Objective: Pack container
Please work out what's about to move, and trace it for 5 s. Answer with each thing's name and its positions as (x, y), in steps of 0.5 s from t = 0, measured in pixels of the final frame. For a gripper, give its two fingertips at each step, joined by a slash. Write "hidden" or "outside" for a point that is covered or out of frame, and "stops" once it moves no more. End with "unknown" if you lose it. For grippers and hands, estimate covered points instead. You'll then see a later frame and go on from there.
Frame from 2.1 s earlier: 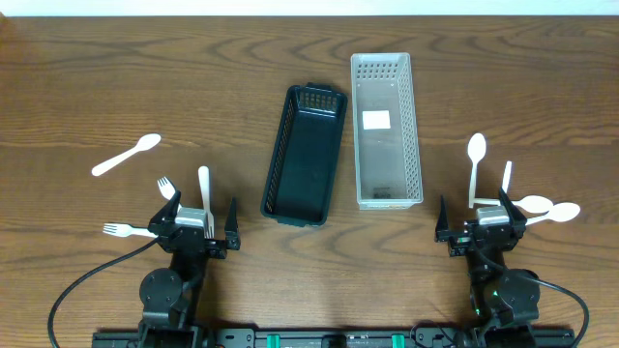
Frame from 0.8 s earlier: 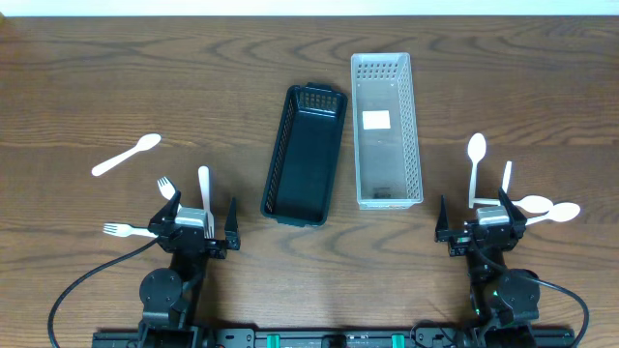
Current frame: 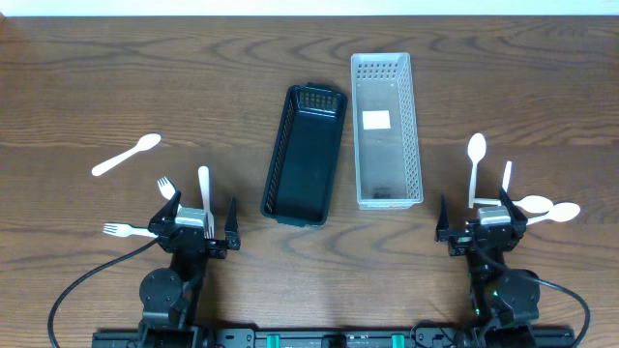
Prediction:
robot's left gripper: (180, 193)/(232, 201) (180, 194)/(232, 201) (185, 206)/(233, 208) (178, 167)/(230, 165) (196, 184)/(242, 182) (216, 195)/(250, 195) (237, 199)/(261, 202) (254, 199)/(277, 204) (232, 191)/(260, 195) (193, 165)/(228, 164) (188, 165)/(224, 164)
robot's right gripper: (444, 197)/(498, 190) (439, 190)/(490, 183) (433, 136)/(485, 126) (443, 123)/(443, 123) (431, 151)/(431, 151) (421, 155)/(421, 155) (412, 157)/(412, 157) (413, 156)/(413, 156) (416, 129)/(416, 129) (383, 184)/(383, 184) (381, 211)/(381, 211)

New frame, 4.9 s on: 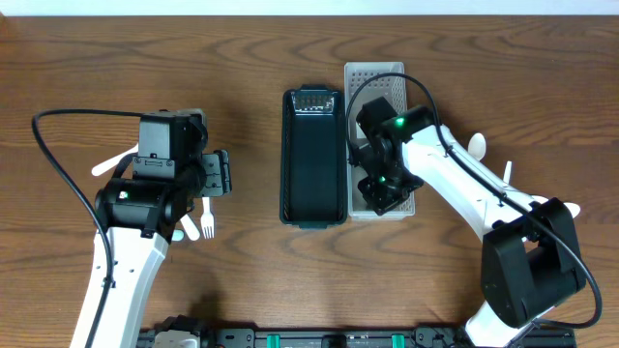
white plastic spoon: (475, 167) (475, 167) (475, 167) (475, 167) (475, 167) (475, 167) (475, 167) (475, 167) (475, 167) (469, 167) (432, 159)
robot's left gripper: (188, 164)/(224, 163) (180, 164)/(226, 163) (174, 156)/(228, 155) (174, 155)/(228, 154) (174, 155)/(227, 154) (156, 166)/(212, 162) (154, 170)/(209, 165) stops
robot's right gripper: (380, 209)/(380, 209) (374, 185)/(375, 185) (378, 92)/(406, 82) (429, 69)/(486, 71) (436, 65)/(495, 68) (474, 65)/(531, 82) (489, 121)/(537, 142) (462, 155)/(506, 167) (453, 164)/(492, 174) (468, 168)/(472, 169) (473, 163)/(474, 163)

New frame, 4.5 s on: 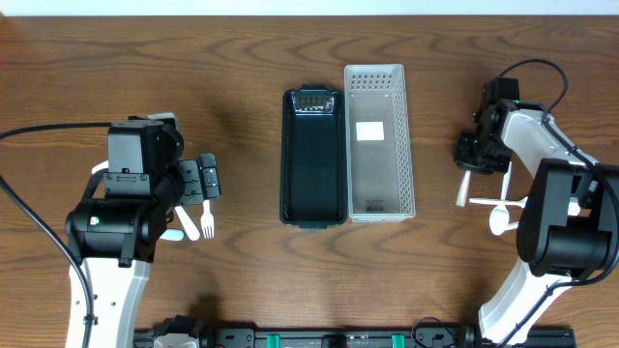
white plastic spoon: (469, 167) (432, 159) (394, 151) (373, 148) (379, 152) (384, 157) stops
robot's right gripper: (468, 168)/(472, 169) (473, 163)/(474, 163) (396, 98)/(396, 98) (363, 137)/(385, 138) (510, 95)/(544, 116) (522, 166)/(540, 196) (511, 183)/(524, 207) (509, 186)/(519, 211) (517, 191)/(523, 215) (516, 202)/(520, 217) (512, 200)/(513, 201)

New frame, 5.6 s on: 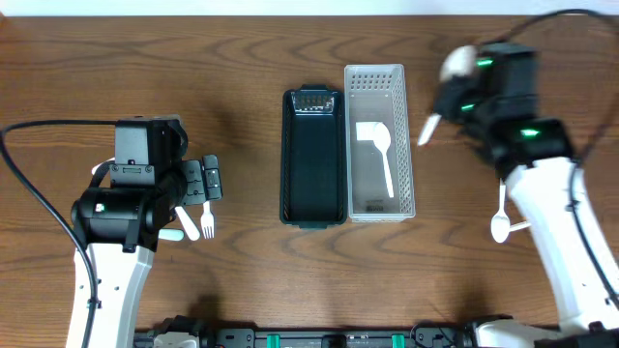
white plastic spoon: (447, 92) (377, 160) (365, 162) stops
white plastic spoon: (501, 208) hidden (501, 208) (501, 208) (501, 208) (499, 207) (477, 183) (428, 127) (392, 148) (373, 172) (373, 172)
robot's right gripper: (447, 89)/(447, 89) (375, 149)/(386, 149) (422, 108)/(457, 114) (511, 171)/(552, 192) (487, 188)/(524, 204) (492, 197)/(503, 202) (497, 201)/(497, 201) (441, 106)/(442, 106) (363, 146)/(382, 147) (478, 88)/(505, 103) (580, 175)/(595, 210)

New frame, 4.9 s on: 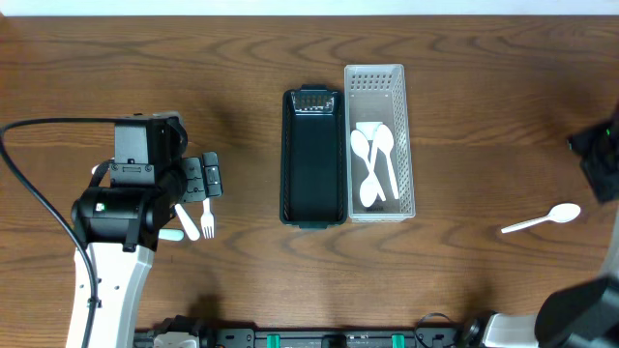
white plastic spoon: (545, 217) (545, 217) (541, 217) (532, 212) (457, 139) (417, 122) (402, 142) (386, 162) (380, 170) stops
robot's left gripper: (157, 171)/(211, 166) (157, 171)/(211, 166) (157, 171)/(211, 166) (157, 171)/(211, 166) (157, 171)/(211, 166) (157, 173)/(211, 169) (157, 176)/(211, 171) (146, 187)/(203, 179) (179, 196)/(226, 189) (193, 221)/(237, 216) (194, 224)/(237, 219)
robot's right gripper: (584, 158)/(601, 193) (550, 210)/(560, 240) (544, 217)/(548, 227) (534, 214)/(535, 215) (467, 107)/(468, 108) (388, 137)/(389, 137) (370, 140)/(392, 139) (438, 86)/(483, 91) (479, 91)/(523, 102) (479, 95)/(522, 105) (479, 98)/(522, 108)

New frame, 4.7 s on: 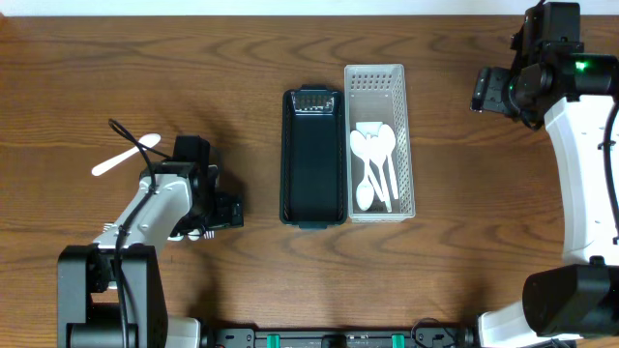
white plastic fork: (206, 202) (206, 202) (206, 202) (206, 202) (208, 202) (211, 201) (220, 168) (257, 151) (310, 149) (320, 165) (320, 165)
robot's left gripper: (194, 226)/(237, 221) (194, 221)/(237, 217) (195, 220)/(238, 217) (197, 222)/(234, 220) (205, 224)/(225, 222) (211, 223)/(221, 222) (211, 221)/(220, 220) (276, 137)/(286, 139) (304, 170)/(312, 172) (282, 158)/(312, 168) (112, 174)/(161, 143)

